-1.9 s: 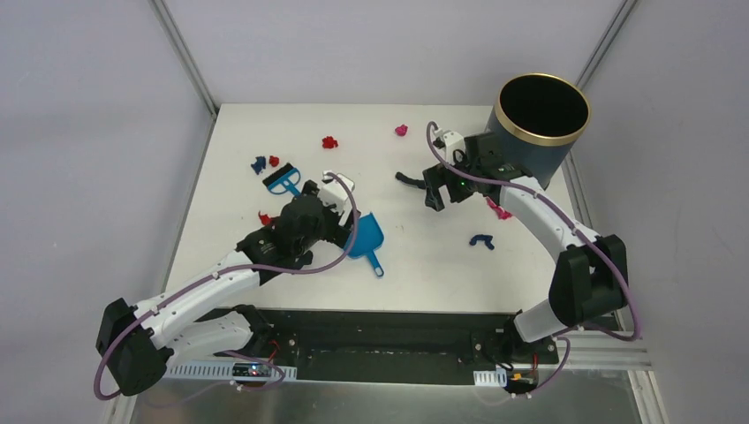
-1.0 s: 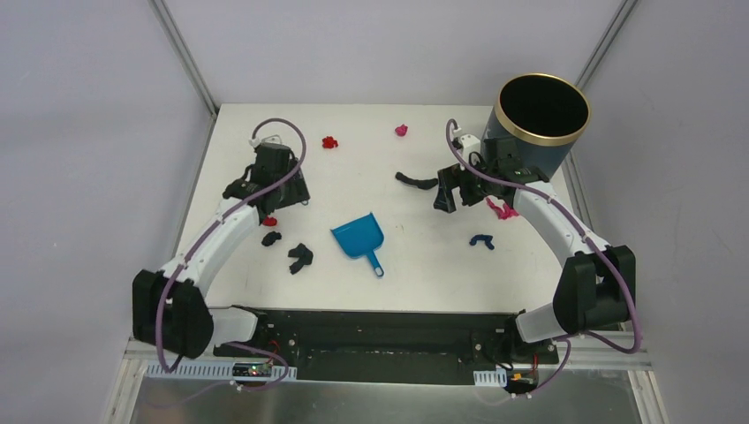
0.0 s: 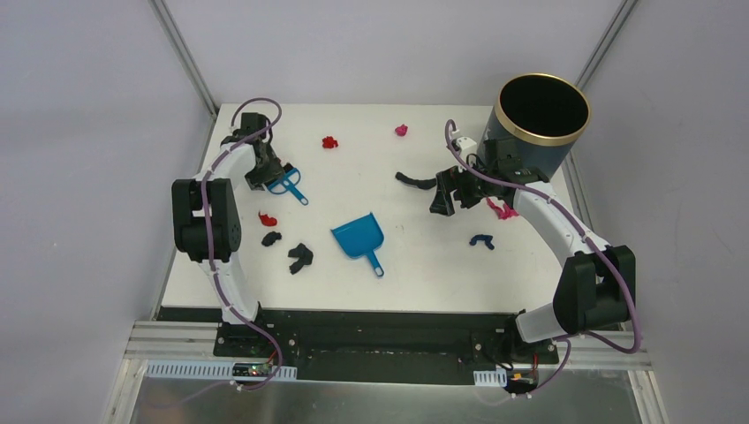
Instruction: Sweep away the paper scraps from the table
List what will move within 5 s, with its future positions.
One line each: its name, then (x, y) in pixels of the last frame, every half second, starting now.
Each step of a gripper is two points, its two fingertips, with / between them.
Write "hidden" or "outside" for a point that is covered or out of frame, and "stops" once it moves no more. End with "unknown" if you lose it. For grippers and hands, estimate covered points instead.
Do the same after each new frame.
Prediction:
blue hand brush: (286, 184) (287, 185) (290, 187) (308, 193) (373, 212) (403, 235) (408, 234) (412, 231) (419, 221) (435, 188) (429, 201)
robot's left gripper: (262, 186)/(277, 179) (267, 190)/(277, 185) (269, 191)/(275, 188) (274, 185)/(276, 184) (370, 177)/(372, 178) (395, 214)/(396, 215) (401, 212)/(402, 213) (401, 211)/(406, 217) (405, 199)/(414, 206) (419, 193)/(419, 192) (414, 203)/(416, 204)
robot's right gripper: (430, 209)/(452, 197) (430, 210)/(452, 198) (430, 210)/(451, 198) (431, 212)/(452, 200) (430, 194)/(450, 185) (424, 222)/(437, 220) (415, 231)/(421, 229) (419, 233)/(419, 233) (427, 219)/(427, 219) (443, 187)/(443, 187) (451, 196)/(459, 191)

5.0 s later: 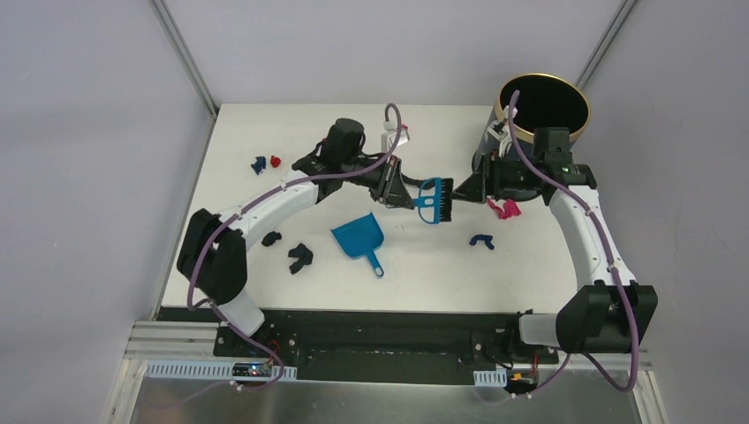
blue hand brush: (429, 200) (425, 243) (424, 244) (427, 221) (428, 220) (428, 221) (429, 223) (429, 224) (416, 213) (369, 201) (284, 201)
robot's left gripper: (415, 202)/(416, 203) (408, 238)/(408, 239) (408, 237)/(408, 241) (409, 201)/(411, 208) (410, 195)/(410, 196) (408, 200)/(408, 202) (406, 204)/(407, 205) (408, 200)/(408, 202) (408, 199)/(408, 200) (351, 186)/(354, 187) (276, 204)/(280, 204)
robot's right gripper: (451, 195)/(459, 191) (438, 225)/(441, 216) (429, 230)/(429, 230) (439, 207)/(439, 207) (438, 207)/(438, 207) (440, 206)/(440, 206) (439, 211)/(439, 211) (439, 211)/(439, 211) (441, 209)/(441, 209) (415, 231)/(425, 221) (373, 261)/(388, 245)

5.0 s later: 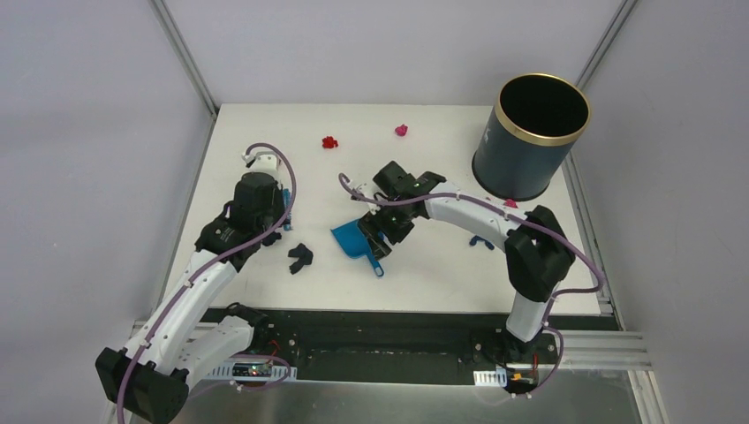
blue hand brush: (284, 201) (281, 201) (280, 201) (281, 201) (286, 204) (321, 209) (420, 202) (489, 203) (511, 212) (493, 228) (418, 217)
blue dustpan: (360, 240) (360, 240) (360, 240) (360, 242) (377, 232) (461, 184) (511, 155) (525, 146) (527, 146) (525, 147) (520, 149)
curved dark blue paper scrap: (481, 241) hidden hidden hidden (481, 241) (481, 241) (481, 241) (481, 241) (481, 241) (481, 241) (425, 237)
long pink paper scrap: (503, 208) (503, 208) (503, 208) (503, 208) (503, 208) (503, 208) (503, 208) (503, 208) (503, 209) (494, 209) (481, 211)
robot's left gripper: (277, 205)/(281, 205) (270, 202)/(274, 202) (270, 203)/(274, 203) (273, 204)/(276, 203) (279, 204)/(283, 204) (311, 206)/(315, 206) (412, 189)/(415, 188) (482, 195)/(484, 194) (494, 203)/(497, 202) (477, 220)/(480, 218) (399, 213)/(402, 212)
robot's right gripper: (375, 259)/(389, 244) (367, 273)/(384, 257) (378, 276)/(388, 266) (383, 270)/(390, 261) (403, 254)/(405, 251) (478, 214)/(481, 212) (523, 202)/(528, 201) (528, 190)/(533, 190) (527, 193)/(531, 192) (524, 193)/(528, 193) (521, 194)/(525, 194)

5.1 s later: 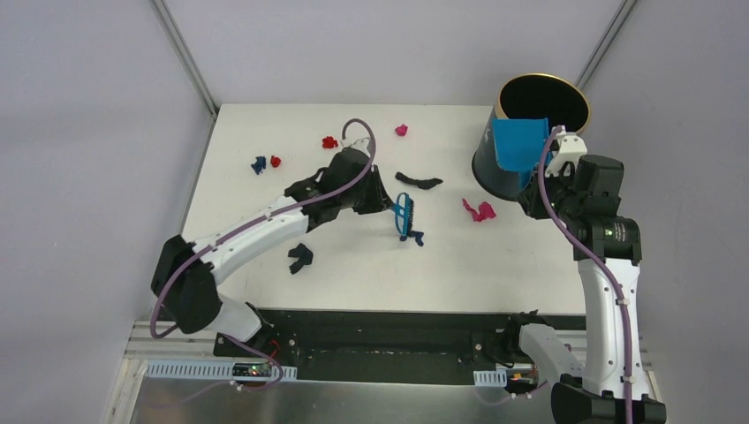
blue hand brush: (401, 213) (442, 209) (477, 217) (497, 219) (491, 224) (436, 217) (400, 193) (428, 188) (388, 204) (363, 197) (324, 212)
blue dustpan: (520, 150) (518, 152) (521, 153) (521, 154) (520, 155) (518, 155) (516, 156) (514, 158) (507, 163) (428, 223) (434, 264)
curved dark blue paper scrap: (412, 237) (412, 237) (412, 237) (412, 237) (412, 237) (406, 236) (370, 234) (369, 234) (365, 236) (342, 253) (342, 253)
long pink paper scrap: (479, 211) (479, 211) (504, 220) (504, 219) (492, 219) (438, 220) (400, 211) (408, 211) (385, 224) (365, 237) (365, 237)
long black paper scrap: (419, 182) (419, 182) (419, 182) (419, 182) (419, 182) (419, 182) (419, 182) (423, 182) (387, 199) (366, 212) (366, 212)
robot's left gripper: (390, 204)/(393, 204) (429, 201)/(432, 200) (461, 210)/(463, 208) (485, 206)/(487, 204) (478, 222)/(481, 220) (417, 210)/(421, 209) (386, 185)/(390, 185) (418, 175)/(421, 175) (378, 195)/(381, 194) (350, 183)/(354, 183) (319, 201)/(322, 203)
robot's right gripper: (520, 195)/(524, 195) (519, 197)/(523, 197) (520, 198)/(524, 198) (519, 199)/(523, 199) (519, 199)/(523, 199) (517, 199)/(521, 199) (515, 199)/(519, 199) (514, 202)/(518, 202) (510, 205)/(514, 205) (461, 253)/(463, 250) (474, 272)/(475, 268)

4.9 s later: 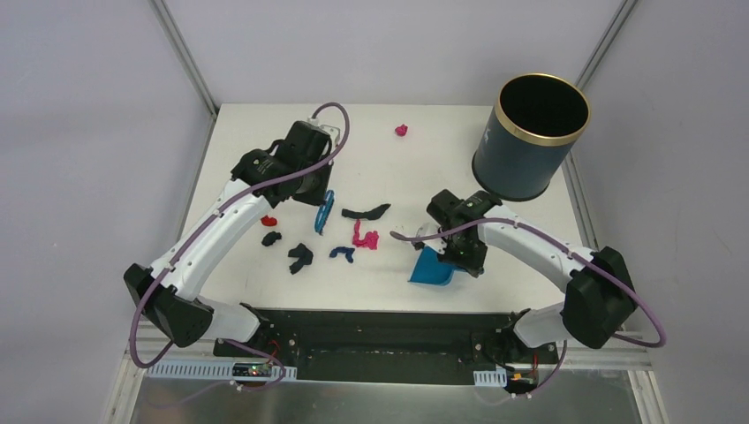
blue hand brush: (323, 208) (327, 231) (357, 229) (379, 220) (376, 209) (370, 199) (383, 195) (409, 200) (412, 198) (399, 172) (396, 132)
blue dustpan: (437, 265) (417, 263) (409, 261) (408, 259) (418, 256) (444, 250) (448, 236) (429, 232) (424, 233) (417, 218) (419, 219)
curved dark blue paper scrap: (342, 253) (342, 253) (367, 252) (391, 249) (404, 244) (434, 239) (442, 226) (428, 227) (424, 228) (418, 213) (420, 214)
long pink paper scrap: (365, 237) (365, 237) hidden hidden (416, 220) (416, 221) (417, 221) (418, 229) (419, 234) (415, 219) (415, 220)
long black paper scrap: (366, 212) (366, 212) (373, 210) (378, 208) (378, 208) (380, 208) (392, 211) (409, 219) (410, 220) (404, 202) (403, 200)
robot's left gripper: (319, 196)/(323, 197) (322, 220)/(326, 221) (351, 217)/(354, 217) (381, 219)/(385, 219) (365, 189)/(368, 189) (359, 179)/(362, 181) (381, 180)/(384, 181) (403, 186)/(406, 186) (404, 184)/(407, 184) (390, 160)/(393, 160) (386, 121)/(390, 120)
robot's right gripper: (475, 273)/(476, 269) (456, 267)/(457, 263) (447, 267)/(447, 264) (445, 265)/(446, 262) (460, 262)/(461, 259) (496, 266)/(498, 262) (486, 251)/(488, 248) (466, 246)/(468, 243) (458, 250)/(460, 247) (451, 242)/(453, 239) (451, 243)/(453, 241)

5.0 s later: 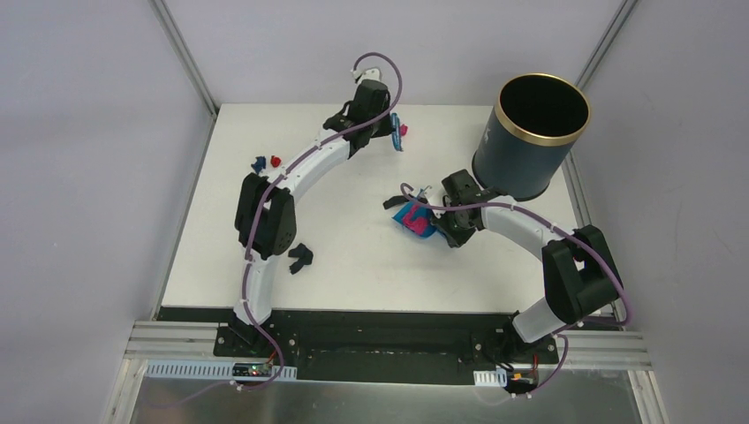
blue hand brush: (396, 130) (398, 122) (389, 151) (381, 164) (375, 169) (372, 194) (401, 201) (412, 202) (407, 191) (370, 171) (338, 216)
blue dustpan: (419, 219) (421, 226) (422, 227) (433, 235) (444, 246) (442, 238) (435, 233) (429, 230) (423, 223) (418, 215) (414, 201)
curved dark blue paper scrap: (420, 214) (422, 221) (423, 223) (433, 230) (443, 241) (439, 233) (433, 229) hidden hidden hidden (411, 197)
long pink paper scrap: (415, 220) (417, 226) (418, 227) (430, 237) (440, 248) (436, 240) (429, 235) (427, 233) (422, 226) (416, 219) (411, 205)
long black paper scrap: (403, 200) (403, 200) (404, 200) (412, 213) (415, 219) (414, 220) (417, 219) (419, 217) (416, 208) (415, 197) (414, 182)
small pink paper scrap: (401, 130) (401, 130) (390, 155) (387, 193) (385, 212) (385, 212) (405, 216) (416, 219) (412, 211) (407, 201) (403, 187)
robot's left gripper: (386, 123)/(389, 122) (387, 123)/(389, 121) (375, 153)/(376, 150) (371, 196)/(374, 194) (364, 132)/(368, 133) (373, 184)/(376, 186) (399, 185)/(402, 186) (411, 188)/(414, 189) (401, 172)/(404, 173) (365, 160)/(368, 160) (332, 207)/(336, 209)
robot's right gripper: (451, 243)/(453, 241) (452, 249)/(454, 247) (454, 250)/(456, 248) (468, 255)/(470, 252) (488, 266)/(490, 262) (480, 251)/(481, 248) (472, 245)/(473, 242) (467, 245)/(468, 242) (457, 240)/(459, 237) (452, 236)/(454, 233) (448, 228)/(450, 225)

